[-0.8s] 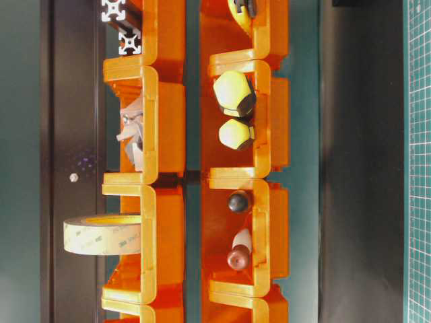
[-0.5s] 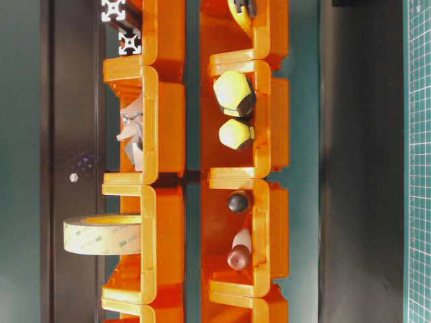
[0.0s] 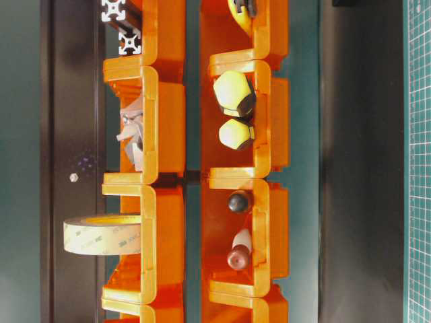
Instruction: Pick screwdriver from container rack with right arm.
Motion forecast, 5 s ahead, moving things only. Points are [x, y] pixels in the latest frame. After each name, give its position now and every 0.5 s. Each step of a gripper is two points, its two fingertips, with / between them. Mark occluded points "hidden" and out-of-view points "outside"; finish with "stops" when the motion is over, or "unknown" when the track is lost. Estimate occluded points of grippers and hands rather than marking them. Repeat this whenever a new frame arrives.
large yellow and black screwdriver: [235, 94] [235, 94] [235, 94] [235, 94] [235, 94] [235, 94] [236, 93] [222, 80] [200, 59] [168, 28] [200, 12]
black robot gripper: outside outside [150, 31]/[158, 26] [163, 59]/[215, 47] [178, 86]/[260, 71] [195, 103]/[270, 96] [211, 106]/[268, 102] [203, 92]/[249, 88] [181, 71]/[226, 66] outside outside

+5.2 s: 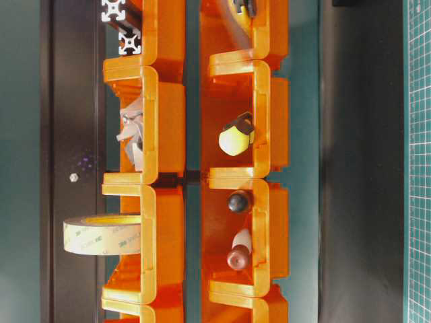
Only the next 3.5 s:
large yellow and black screwdriver: [226, 10] [350, 39] [388, 97] [397, 139] [419, 145] hidden hidden hidden
black robot gripper: outside outside [356, 143]/[421, 103] [373, 155]/[427, 115] [397, 161]/[430, 120] [408, 157]/[430, 108] [409, 154]/[430, 98] [407, 151]/[430, 94]

